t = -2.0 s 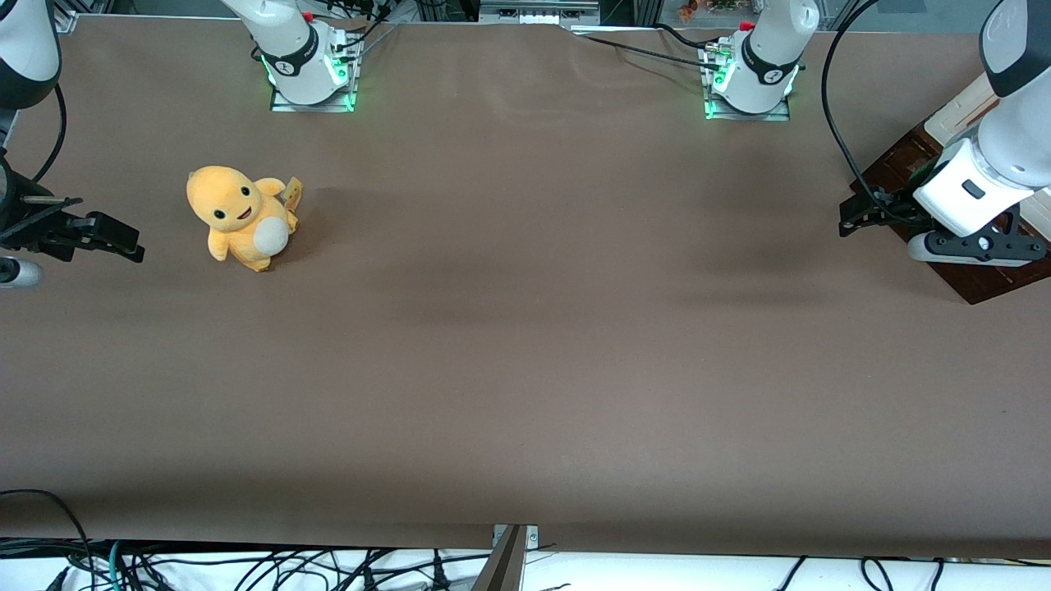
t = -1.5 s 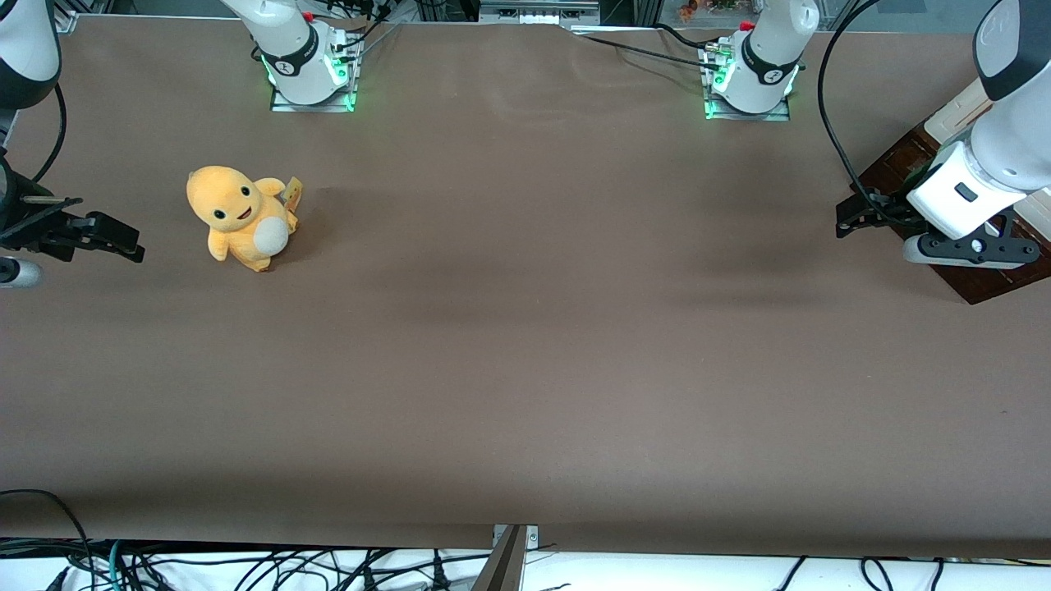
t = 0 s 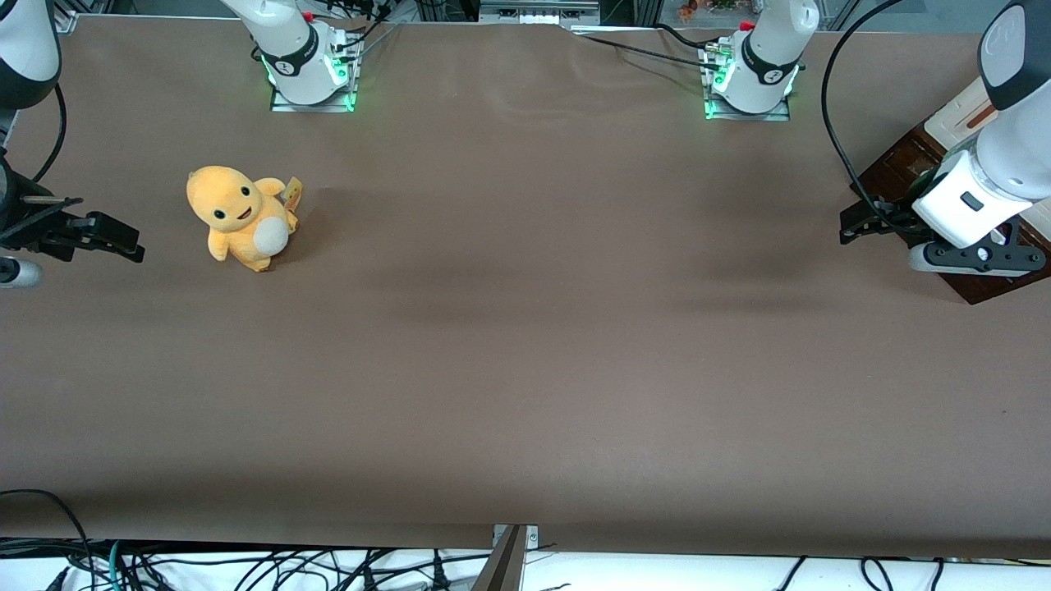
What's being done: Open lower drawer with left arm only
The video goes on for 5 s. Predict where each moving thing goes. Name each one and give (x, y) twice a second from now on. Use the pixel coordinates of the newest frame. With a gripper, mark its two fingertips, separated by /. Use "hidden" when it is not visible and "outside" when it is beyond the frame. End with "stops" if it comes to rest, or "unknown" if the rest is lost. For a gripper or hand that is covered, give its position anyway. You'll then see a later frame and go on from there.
gripper: (843, 238)/(905, 242) (860, 238)/(926, 239) (886, 222)/(956, 212) (877, 210)/(943, 189) (872, 217)/(922, 197) (898, 220)/(943, 203) (930, 214)/(971, 196) (940, 210)/(965, 195) (948, 209)/(961, 200) stops

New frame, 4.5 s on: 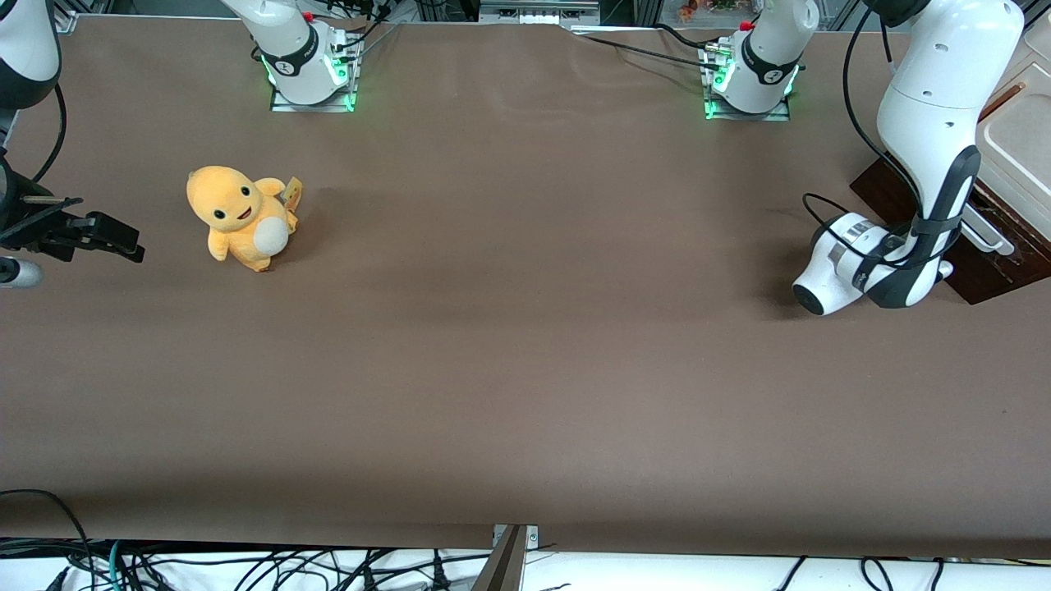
dark wooden lower drawer with white handle: (990, 192) (990, 192) (989, 194) (985, 197) (981, 200) (977, 204) (974, 207) (968, 211) (965, 214) stops
gripper: (950, 207)/(957, 203) (950, 207)/(957, 203) (949, 208)/(956, 204) (945, 213)/(952, 209) (943, 214)/(950, 210) (933, 222)/(940, 218) (931, 224)/(937, 220) (923, 229)/(930, 224) (921, 231)/(928, 226) stops

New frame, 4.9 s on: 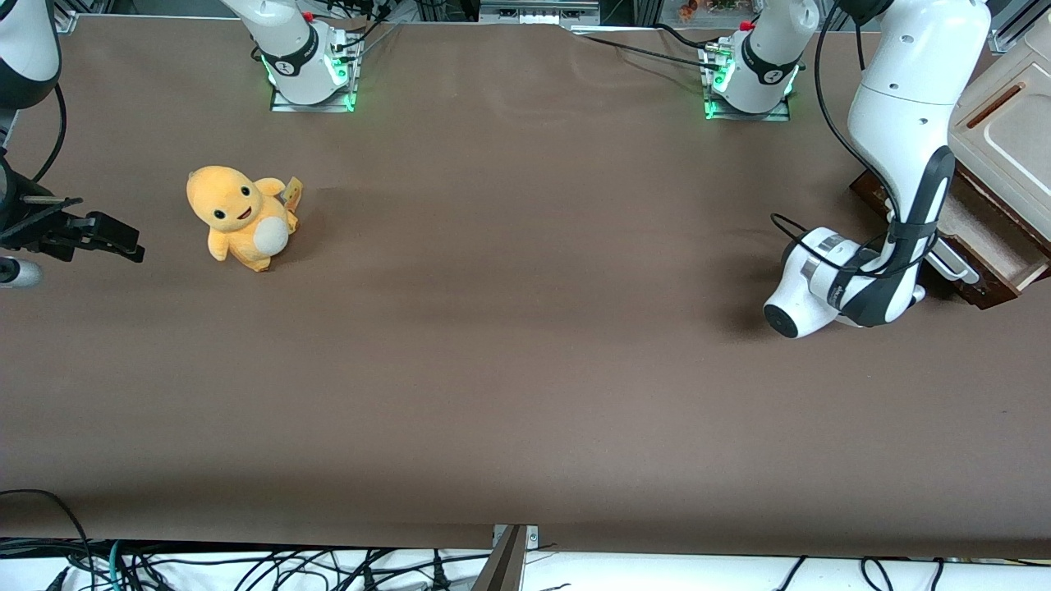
gripper: (915, 235)/(921, 230) (911, 237)/(918, 233) (909, 238)/(915, 233) (907, 239)/(914, 234) (907, 239)/(914, 234) (901, 243)/(916, 233) (886, 252)/(920, 228) (883, 256)/(929, 234) (889, 248)/(951, 228) (891, 228)/(960, 213) (868, 267)/(932, 266)

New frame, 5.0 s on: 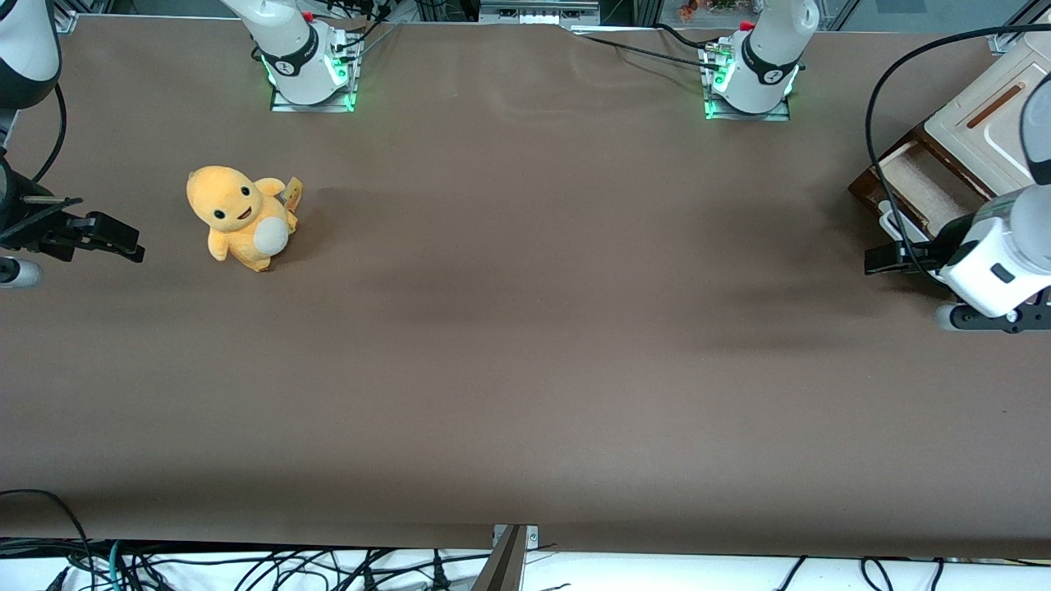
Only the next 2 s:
gripper: (868, 267)/(932, 266) (863, 256)/(926, 262) (846, 215)/(909, 222) (852, 219)/(916, 225) (853, 223)/(917, 229)

